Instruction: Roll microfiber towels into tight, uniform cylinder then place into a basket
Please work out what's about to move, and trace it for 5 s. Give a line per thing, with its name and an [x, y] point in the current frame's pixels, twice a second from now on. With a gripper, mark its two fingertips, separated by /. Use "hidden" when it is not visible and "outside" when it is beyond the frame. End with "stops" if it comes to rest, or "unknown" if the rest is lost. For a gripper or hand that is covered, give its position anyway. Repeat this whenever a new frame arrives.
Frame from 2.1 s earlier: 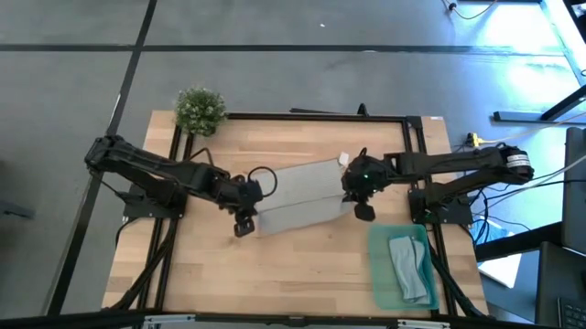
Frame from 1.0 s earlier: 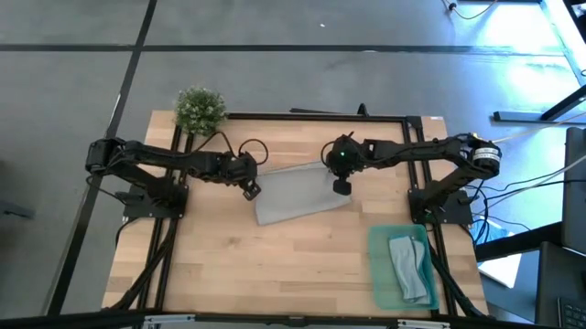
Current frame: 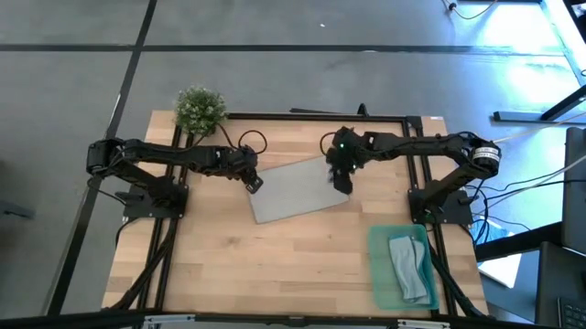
gray microfiber towel: [298, 189] [298, 192] [299, 199] [299, 202] [299, 201] [299, 198] [298, 197] stops
robot's left gripper: [253, 170]/[255, 173] [256, 193]/[257, 196] [260, 222]/[261, 225] [257, 210]/[259, 213] [259, 223]/[260, 226] [267, 220]/[269, 224] [271, 217]/[272, 220] [272, 227]/[273, 230] [268, 211]/[269, 215] [263, 205]/[264, 209] [262, 208]/[263, 212]
robot's right gripper: [328, 181]/[329, 173] [337, 196]/[337, 189] [337, 179]/[339, 172] [332, 198]/[332, 191] [330, 194]/[330, 187] [324, 180]/[325, 172] [322, 193]/[323, 185] [318, 179]/[319, 172] [326, 203]/[322, 195] [323, 236]/[317, 227] [319, 240]/[313, 232]

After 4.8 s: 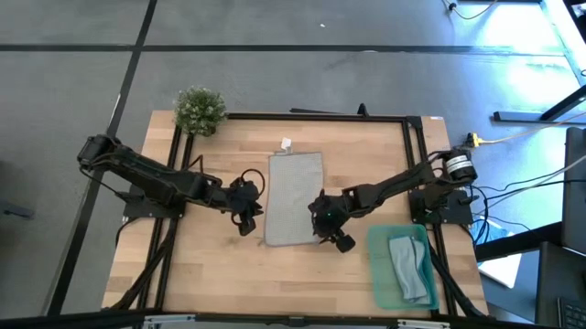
gray microfiber towel: [294, 198] [293, 194] [292, 189] [291, 179] [292, 172] [292, 171] [292, 171] [293, 171] [296, 173] stops
robot's left gripper: [262, 208]/[263, 212] [262, 209]/[263, 213] [261, 209]/[263, 213] [261, 209]/[262, 213] [261, 209]/[262, 213] [261, 208]/[263, 212] [267, 198]/[268, 202] [274, 197]/[275, 201] stops
robot's right gripper: [320, 243]/[314, 235] [317, 236]/[314, 233] [307, 218]/[306, 218] [304, 179]/[304, 179] [313, 167]/[313, 167] [315, 170]/[318, 163] [318, 192]/[316, 182] [323, 194]/[321, 184] [322, 191]/[321, 190] stops

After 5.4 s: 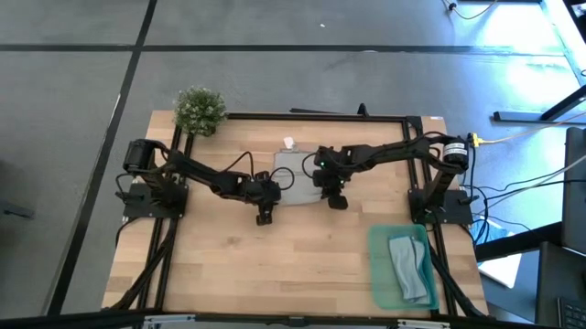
gray microfiber towel: [299, 177] [296, 175] [295, 172] [294, 171] [294, 171] [294, 171] [294, 172] [293, 172] stops
robot's left gripper: [276, 201]/[276, 205] [275, 202]/[275, 206] [279, 201]/[279, 205] [290, 191]/[291, 195] [293, 191]/[294, 193] [292, 189]/[294, 194] [292, 195]/[294, 200] [289, 198]/[290, 201] [285, 200]/[285, 200] [286, 202]/[286, 202] [285, 195]/[285, 195]
robot's right gripper: [322, 198]/[322, 197] [316, 182]/[316, 181] [316, 177]/[316, 176] [316, 176]/[316, 176] [316, 176]/[316, 176] [316, 176]/[316, 176] [315, 176]/[315, 176] [315, 176]/[315, 176] [315, 175]/[316, 174] [308, 168]/[308, 168] [309, 173]/[309, 172]

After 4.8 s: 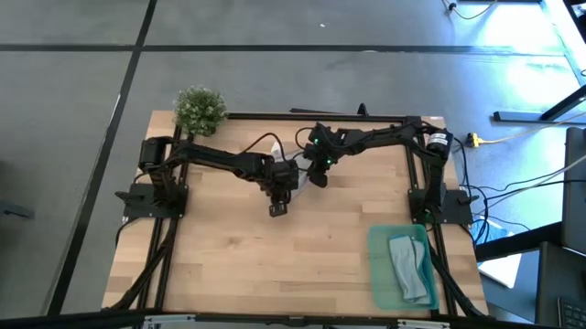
robot's left gripper: [286, 202]/[286, 202] [283, 184]/[283, 184] [278, 176]/[278, 176] [278, 178]/[278, 178] [278, 180]/[278, 180] [278, 180]/[278, 181] [277, 177]/[278, 181] [275, 160]/[277, 164] [277, 156]/[279, 160] [267, 163]/[269, 168] [260, 155]/[263, 160]
robot's right gripper: [309, 172]/[309, 172] [309, 172]/[309, 172] [309, 175]/[309, 174] [316, 163]/[317, 160] [319, 172]/[318, 166] [315, 179]/[314, 174] [314, 180]/[313, 174] [314, 180]/[313, 174] [315, 176]/[314, 170] [315, 174]/[314, 168] [318, 181]/[315, 175]

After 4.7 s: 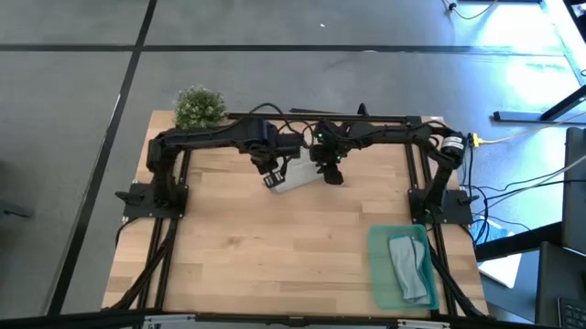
gray microfiber towel: [294, 169] [294, 170] [294, 170] [296, 175] [299, 181] [305, 177] [306, 177] [308, 175] [312, 175] stops
robot's left gripper: [264, 161]/[266, 165] [260, 156]/[263, 160] [260, 156]/[263, 160] [260, 156]/[263, 160] [264, 161]/[267, 166] [288, 192]/[290, 197] [285, 191]/[286, 195] [291, 171]/[292, 175] [295, 164]/[296, 168] [299, 168]/[300, 172] [298, 170]/[299, 173]
robot's right gripper: [317, 174]/[316, 168] [315, 179]/[313, 173] [316, 180]/[314, 175] [320, 184]/[320, 184] [320, 187]/[319, 186] [319, 182]/[319, 182] [318, 181]/[318, 181] [318, 181]/[318, 181] [319, 181]/[319, 181] [318, 181]/[318, 181] [322, 173]/[323, 169]

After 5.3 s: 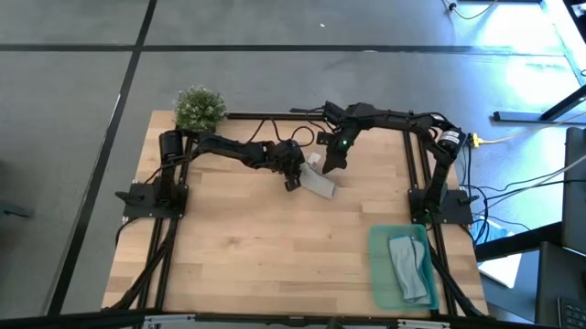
gray microfiber towel: [314, 180] [315, 181] [314, 185] [313, 192] [314, 196] [316, 197] [308, 215] stops
robot's left gripper: [298, 170]/[299, 174] [297, 170]/[298, 174] [294, 177]/[295, 180] [290, 190]/[290, 194] [292, 189]/[292, 193] [294, 188]/[294, 192] [281, 207]/[282, 210] [280, 209]/[281, 212] [282, 208]/[283, 212] stops
robot's right gripper: [323, 175]/[323, 172] [327, 188]/[327, 184] [333, 191]/[333, 187] [336, 190]/[336, 186] [341, 184]/[340, 179] [342, 195]/[341, 190] [344, 202]/[343, 197] [338, 208]/[335, 199] [330, 219]/[324, 204] [324, 218]/[321, 203] [323, 225]/[320, 212]

